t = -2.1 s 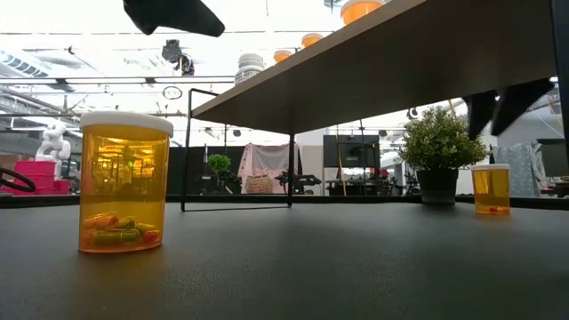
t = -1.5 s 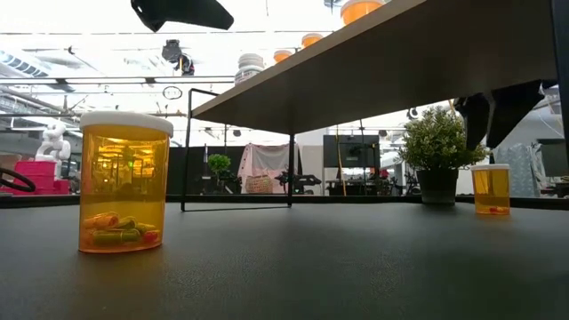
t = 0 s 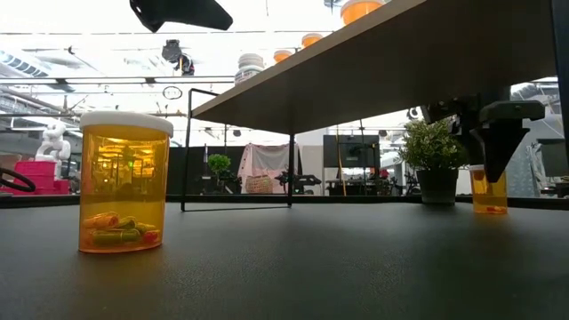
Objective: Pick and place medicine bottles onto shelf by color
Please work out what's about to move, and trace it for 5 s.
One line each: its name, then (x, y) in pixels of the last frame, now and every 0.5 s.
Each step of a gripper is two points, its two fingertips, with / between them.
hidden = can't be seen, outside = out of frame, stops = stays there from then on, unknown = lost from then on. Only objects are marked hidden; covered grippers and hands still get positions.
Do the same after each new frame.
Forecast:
amber pill bottle with red pills: (489, 189) (487, 177) (488, 146) (490, 94) (490, 68) hidden hidden hidden hidden hidden hidden
left gripper: (229, 26)/(225, 0) (229, 27)/(224, 0) (230, 29)/(225, 0) (234, 34)/(231, 1) (237, 38)/(236, 4) (237, 39)/(236, 4) (236, 39)/(236, 3) (235, 38)/(234, 1) (231, 35)/(228, 1) (227, 31)/(222, 0) (219, 32)/(211, 0)
right gripper: (481, 180)/(493, 182) (480, 169)/(490, 170) (480, 141)/(489, 138) (482, 108)/(490, 101) outside outside outside outside outside outside outside

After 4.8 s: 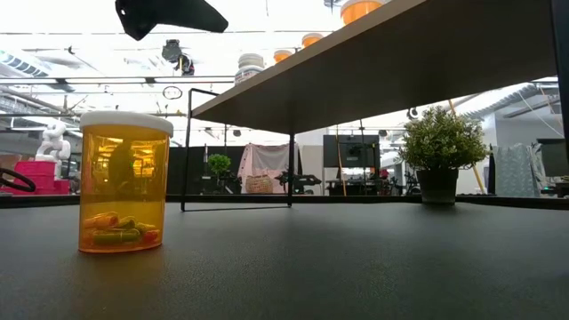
amber pill bottle with multicolored capsules: (124, 181) (124, 181) (124, 181) (124, 181) (124, 181) (124, 181) (124, 181) (124, 181) (125, 178) (128, 171) (130, 164)
left gripper: (225, 28)/(219, 0) (209, 37)/(199, 0) (193, 45)/(180, 0) (184, 60)/(169, 6) (175, 74)/(158, 12) (168, 66)/(144, 9) (163, 67)/(123, 34) (158, 117)/(110, 101) (157, 132)/(116, 124) (154, 133)/(119, 124) (151, 134)/(123, 125)

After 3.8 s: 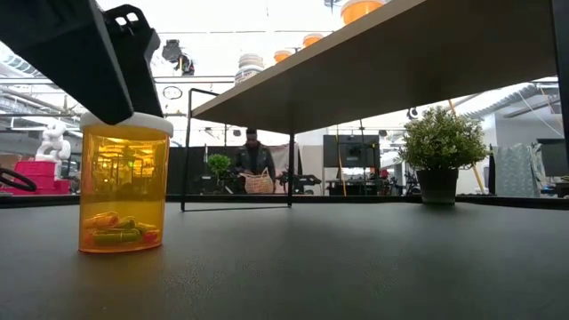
amber pill bottle with multicolored capsules: (124, 181) (127, 174) (129, 167) (132, 159) hidden hidden hidden hidden hidden hidden hidden

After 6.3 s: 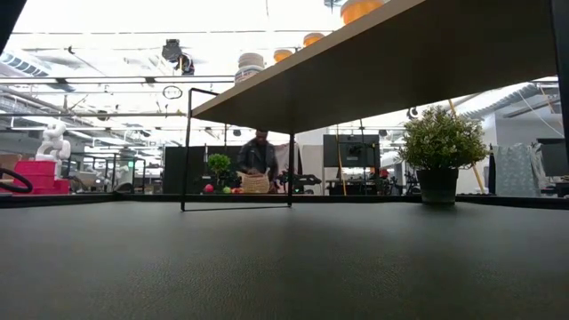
left gripper: outside outside outside outside outside outside (197, 50)/(195, 46) (182, 73)/(179, 70) (183, 79)/(181, 77) (184, 78)/(182, 76) (186, 67)/(183, 64)

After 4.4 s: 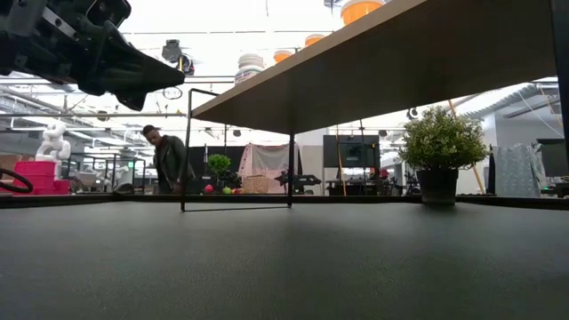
left gripper: (184, 80)/(181, 77) (185, 71)/(182, 68) (186, 61)/(184, 58) (186, 59)/(183, 56) (187, 57)/(184, 53) (187, 54)/(184, 51) (187, 54)/(184, 51) (187, 54)/(184, 51) (183, 47)/(180, 44) (177, 44)/(174, 41) (171, 56)/(168, 53)
right gripper: outside outside outside outside outside (439, 78)/(443, 76) (437, 82)/(440, 80) (434, 86)/(438, 84) stops

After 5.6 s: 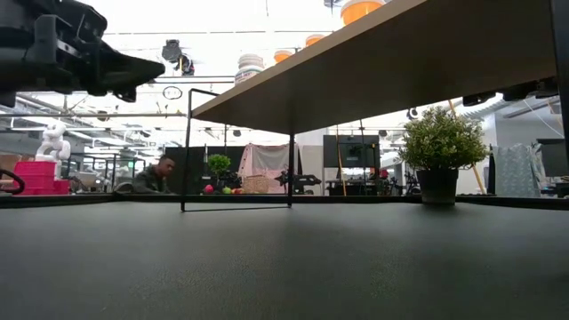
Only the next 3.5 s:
left gripper: (164, 70)/(162, 68) (150, 67)/(148, 63) (136, 68)/(133, 65) (127, 72)/(124, 69) stops

